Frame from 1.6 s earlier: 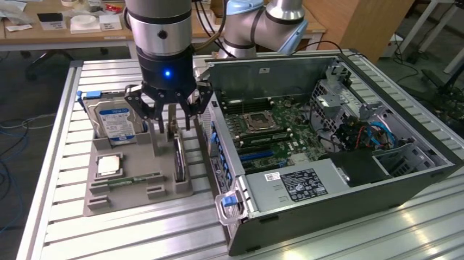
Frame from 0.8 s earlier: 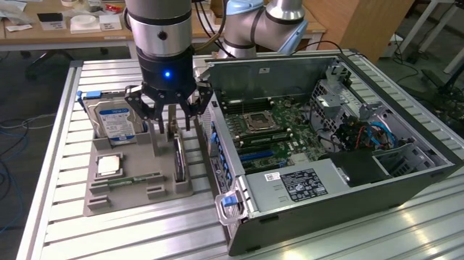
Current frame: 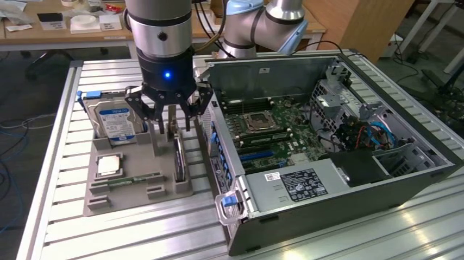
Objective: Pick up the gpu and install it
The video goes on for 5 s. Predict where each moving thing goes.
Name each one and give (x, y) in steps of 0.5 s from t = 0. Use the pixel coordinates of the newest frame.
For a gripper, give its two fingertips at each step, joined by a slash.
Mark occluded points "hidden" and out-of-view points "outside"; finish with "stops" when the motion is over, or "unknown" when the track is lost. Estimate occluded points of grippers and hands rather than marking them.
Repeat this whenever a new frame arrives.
gripper: (186, 129)/(163, 131) (186, 129)/(163, 131) (186, 130)/(164, 132) (187, 132)/(164, 134) (187, 134)/(164, 136) (187, 134)/(164, 136) (187, 136)/(164, 138) (187, 138)/(165, 140) stops

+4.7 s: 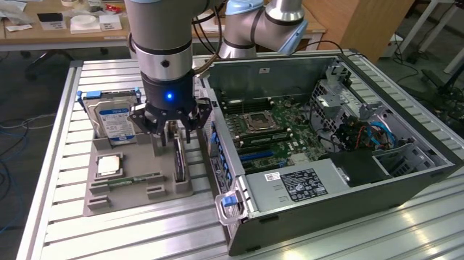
gripper: (187, 141)/(165, 143) (187, 141)/(165, 143) (187, 142)/(165, 144) (187, 143)/(165, 145) (187, 145)/(166, 147) (187, 147)/(166, 149) stops

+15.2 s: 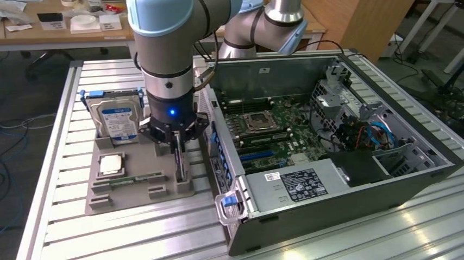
graphics card: (178, 147) (178, 146) (178, 144) (177, 142) (177, 141) (177, 140) (177, 139) (177, 136) (176, 131) (176, 126) (175, 123)
gripper: (182, 150)/(174, 151) (181, 148)/(173, 149) (181, 146)/(173, 147) (181, 144)/(173, 145) (181, 142)/(173, 143) (181, 142)/(173, 143) (181, 141)/(173, 142) (181, 138)/(172, 139) (180, 133)/(172, 134) (180, 128)/(171, 129) (180, 124)/(171, 125)

